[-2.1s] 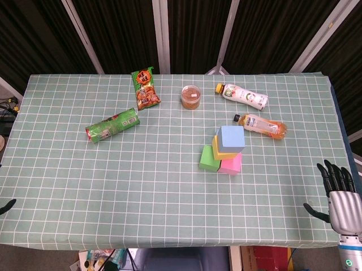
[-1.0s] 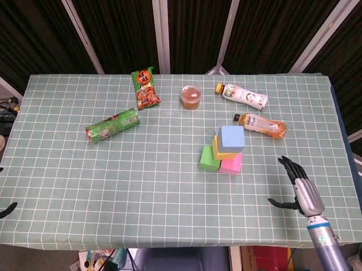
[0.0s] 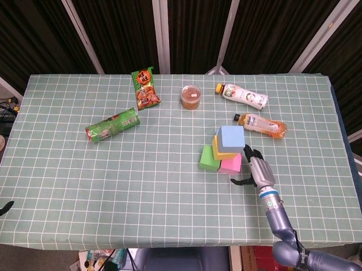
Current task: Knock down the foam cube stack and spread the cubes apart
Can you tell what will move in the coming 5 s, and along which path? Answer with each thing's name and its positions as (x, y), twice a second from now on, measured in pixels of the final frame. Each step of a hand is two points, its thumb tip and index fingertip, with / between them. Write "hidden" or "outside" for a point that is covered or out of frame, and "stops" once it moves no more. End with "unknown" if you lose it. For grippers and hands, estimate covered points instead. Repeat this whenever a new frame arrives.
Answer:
pink foam cube: (230, 163) (227, 164) (231, 160) (245, 151) (262, 168) (257, 171) stops
yellow foam cube: (225, 147) (224, 143) (226, 138) (207, 125) (206, 131) stops
blue foam cube: (231, 139) (230, 131) (227, 120) (213, 110) (212, 112) stops
right robot hand: (231, 180)/(244, 147) (227, 176)/(236, 154) (230, 172)/(239, 148) (244, 164)/(255, 139) (261, 181)/(270, 157) (260, 186)/(269, 152) (244, 180)/(254, 141) (217, 175)/(224, 136) (201, 173)/(206, 135) (197, 172)/(203, 135) (198, 171)/(202, 135)

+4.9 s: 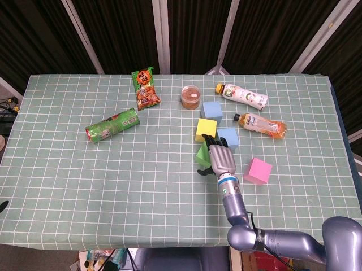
green foam cube: (208, 154) (206, 158) (201, 167) (199, 181) (195, 187) stops
yellow foam cube: (206, 131) (206, 131) (206, 131) (206, 131) (206, 131) (206, 131) (206, 131) (206, 131) (205, 132) (201, 134) (193, 138)
right robot hand: (198, 171)/(203, 135) (196, 172)/(200, 139) (193, 178)/(195, 151) (194, 191)/(193, 163) (198, 188)/(197, 148) (210, 159)/(219, 120) (207, 147)/(216, 111) (201, 144)/(209, 109) (200, 144)/(207, 109) (195, 144)/(202, 110) (187, 146)/(194, 113)

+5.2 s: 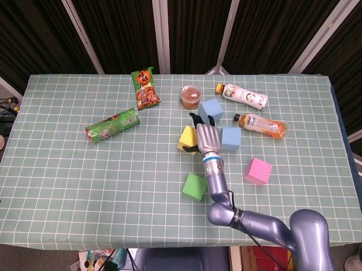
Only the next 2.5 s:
yellow foam cube: (189, 140) (173, 147) (169, 148) stops
right robot hand: (184, 147)/(191, 114) (167, 156)/(170, 121) (178, 148)/(184, 111) (215, 144)/(226, 104) (264, 171)/(274, 130) (282, 199)/(288, 159)

